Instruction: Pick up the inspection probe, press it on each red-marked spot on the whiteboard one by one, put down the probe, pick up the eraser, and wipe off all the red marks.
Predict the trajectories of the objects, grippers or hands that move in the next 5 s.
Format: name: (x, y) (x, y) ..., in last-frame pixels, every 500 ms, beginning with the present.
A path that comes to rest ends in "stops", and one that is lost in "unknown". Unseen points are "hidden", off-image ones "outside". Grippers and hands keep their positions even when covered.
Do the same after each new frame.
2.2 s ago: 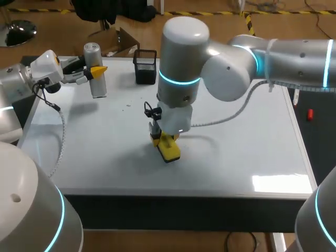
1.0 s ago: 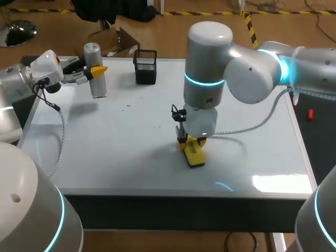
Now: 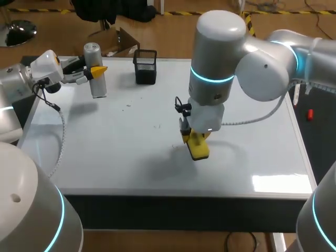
yellow whiteboard eraser: (196, 144) (196, 144) (205, 138) (219, 110) (213, 93) (201, 82) (193, 79) (191, 78) stops
robot's right gripper: (195, 139) (194, 139) (204, 132) (218, 105) (216, 85) (198, 79) (190, 76) stops

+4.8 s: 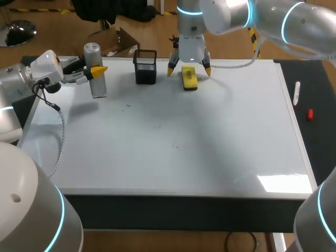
silver cylindrical inspection probe: (96, 70) (96, 70) (96, 70) (96, 70) (96, 70) (98, 64) (103, 55) (109, 42) (124, 27) (136, 29) (142, 36)
robot's left gripper: (99, 60) (99, 60) (99, 60) (99, 60) (99, 60) (99, 60) (99, 60) (112, 32) (128, 17) (143, 17) (147, 26)
robot's right gripper: (190, 76) (192, 74) (209, 61) (230, 41) (245, 30) (250, 29) stops

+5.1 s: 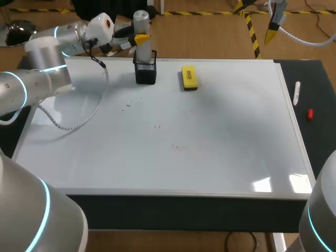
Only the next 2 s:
silver cylindrical inspection probe: (143, 38) (144, 46) (147, 52) (146, 55) (143, 55)
robot's left gripper: (147, 28) (148, 37) (152, 44) (152, 47) (149, 41)

